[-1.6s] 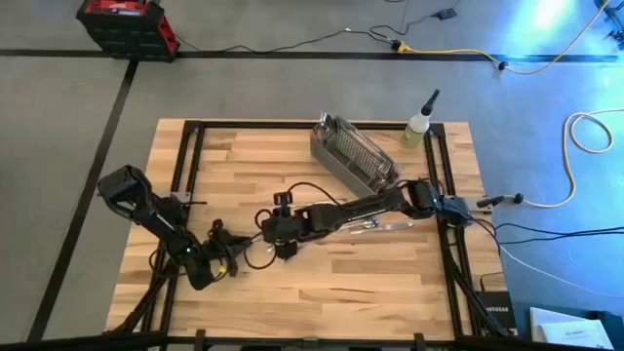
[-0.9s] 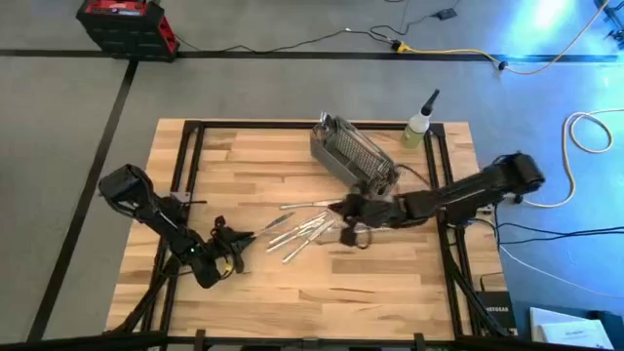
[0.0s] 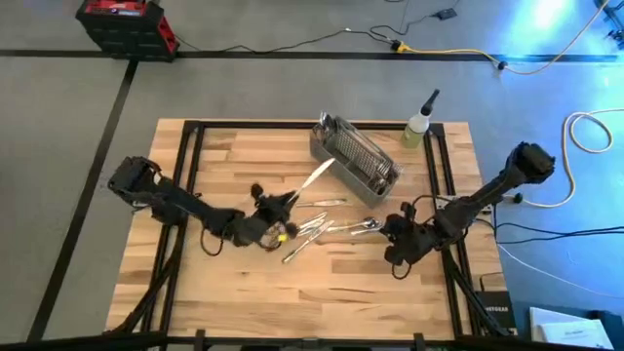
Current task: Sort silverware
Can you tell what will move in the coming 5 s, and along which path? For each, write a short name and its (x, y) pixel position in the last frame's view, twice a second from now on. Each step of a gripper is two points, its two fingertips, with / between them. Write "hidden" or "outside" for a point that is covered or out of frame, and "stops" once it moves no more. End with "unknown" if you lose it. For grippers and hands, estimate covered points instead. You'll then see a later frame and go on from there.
silver table knife: (310, 180) (343, 160) (377, 140) (383, 135) (382, 133) (378, 128) (376, 130) (365, 138) (357, 142) stops
left gripper: (295, 191)/(298, 196) (326, 171)/(329, 176) (357, 151)/(359, 156) (363, 145)/(365, 150) (362, 143)/(365, 148) (359, 139)/(362, 145) (358, 141)/(360, 147) (355, 141)/(360, 149) (355, 142)/(360, 154) (350, 165)/(350, 177) (306, 218)/(306, 227)
right gripper: (378, 228)/(379, 231) (376, 226)/(377, 229) (374, 224)/(375, 227) (372, 219)/(373, 222) (369, 214)/(370, 217) (369, 208)/(370, 211) (370, 208)/(371, 211) (370, 208)/(371, 211) (369, 209)/(370, 212) (366, 214)/(367, 217) (361, 220)/(362, 224)

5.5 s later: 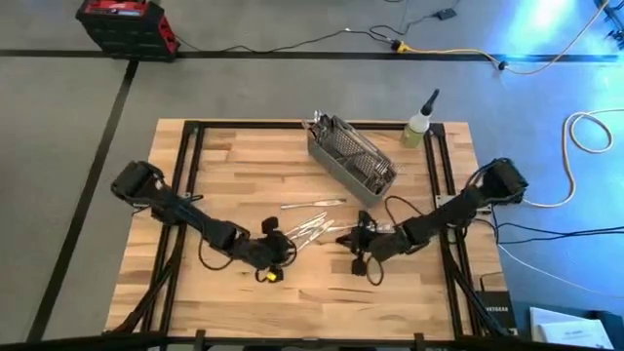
right gripper: (335, 239)/(336, 242) (328, 242)/(329, 244) (314, 239)/(315, 243) (309, 237)/(310, 241) (310, 237)/(311, 241) (310, 237)/(311, 241) (310, 237)/(311, 241) (310, 240)/(311, 244) (310, 243)/(311, 246) (311, 238)/(312, 244) (307, 237)/(309, 247)

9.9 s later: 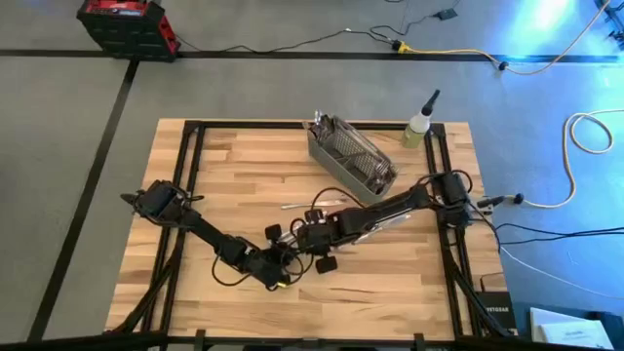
silver table knife: (312, 243) (301, 235) (296, 229) (298, 218) (297, 211) (295, 209) (294, 210) (286, 217) (293, 208) (306, 194) (323, 167)
left gripper: (299, 245)/(301, 250) (290, 240)/(292, 245) (284, 235)/(286, 239) (283, 230)/(286, 234) (283, 228)/(286, 232) (282, 228)/(286, 232) (283, 230)/(286, 234) (284, 231)/(288, 235) (293, 220)/(297, 224) (304, 206)/(308, 210) (322, 178)/(325, 182)
right gripper: (297, 240)/(300, 253) (327, 223)/(328, 239) (346, 211)/(343, 222) (340, 210)/(334, 215) (323, 209)/(318, 213) (307, 204)/(303, 209) (293, 200)/(290, 206) (283, 207)/(280, 214) (305, 218)/(303, 225) (336, 230)/(333, 236) (358, 239)/(355, 245)

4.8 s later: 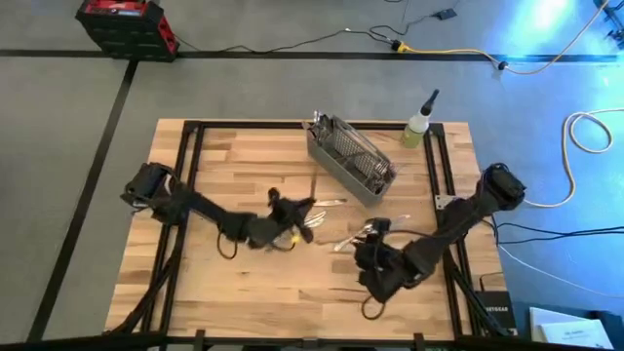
silver table knife: (313, 186) (338, 137) (361, 137) (357, 137) (345, 137) (335, 137) stops
left gripper: (311, 198)/(315, 202) (337, 149)/(341, 153) (354, 145)/(357, 150) (352, 147)/(356, 154) (348, 155)/(353, 166) (338, 173)/(343, 185) (305, 218)/(306, 229) (280, 231)/(279, 242) (274, 232)/(276, 241) stops
right gripper: (355, 237)/(352, 243) (362, 242)/(360, 248) (362, 242)/(360, 248) (362, 243)/(360, 249) (362, 244)/(360, 251) (360, 247)/(358, 254) (343, 252)/(343, 259) (306, 245)/(307, 250) (300, 229)/(301, 237) (300, 233)/(301, 240) (300, 235)/(301, 241)

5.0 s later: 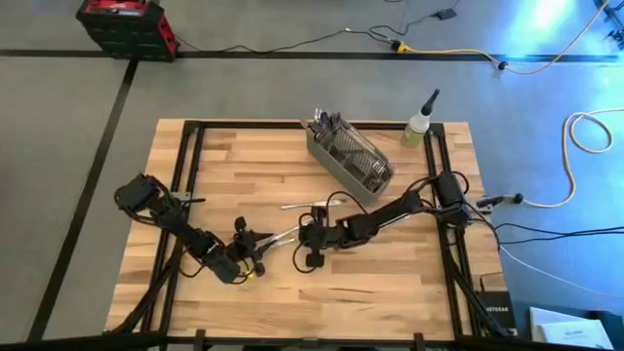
silver table knife: (296, 240) (297, 247) (297, 253) (296, 258) stops
left gripper: (274, 234)/(276, 242) (274, 236)/(276, 244) (278, 244)/(279, 252) (280, 254)/(281, 262) (276, 267)/(277, 275) (274, 270)/(275, 280) (273, 261)/(277, 277) (274, 259)/(279, 274) stops
right gripper: (300, 235)/(301, 241) (299, 244)/(299, 249) (300, 250)/(300, 255) (300, 254)/(301, 259) (300, 254)/(301, 259) (300, 254)/(301, 259) (300, 254)/(301, 259) (300, 255)/(301, 260) (300, 255)/(301, 260) (299, 255)/(300, 260) (302, 262)/(303, 267)

